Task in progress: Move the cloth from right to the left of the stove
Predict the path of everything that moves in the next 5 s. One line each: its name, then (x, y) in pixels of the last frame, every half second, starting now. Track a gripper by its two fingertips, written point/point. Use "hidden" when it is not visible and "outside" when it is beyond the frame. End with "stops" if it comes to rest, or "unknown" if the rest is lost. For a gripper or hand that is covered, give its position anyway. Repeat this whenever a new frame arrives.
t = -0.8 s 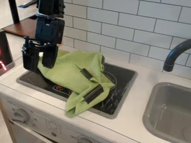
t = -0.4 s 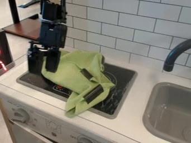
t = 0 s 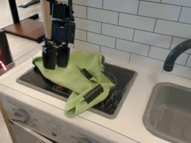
green cloth with black tape: (77, 77) (77, 77) (77, 77) (77, 77) (77, 77) (77, 77) (77, 77) (78, 77) (77, 77) (73, 76) (65, 75)
black robot gripper: (50, 69)/(62, 67) (58, 67)/(71, 64) (62, 70)/(74, 64) (67, 72)/(79, 65) (74, 71)/(85, 63) (76, 70)/(86, 63) (77, 71)/(84, 66) (78, 72)/(82, 70) (74, 67)/(78, 65) (58, 62)/(62, 60) (39, 67)/(43, 66)

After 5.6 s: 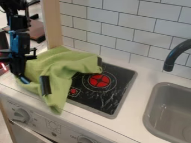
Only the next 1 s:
black robot gripper: (17, 76)/(21, 75) (10, 81)/(14, 80) (2, 82)/(13, 79)

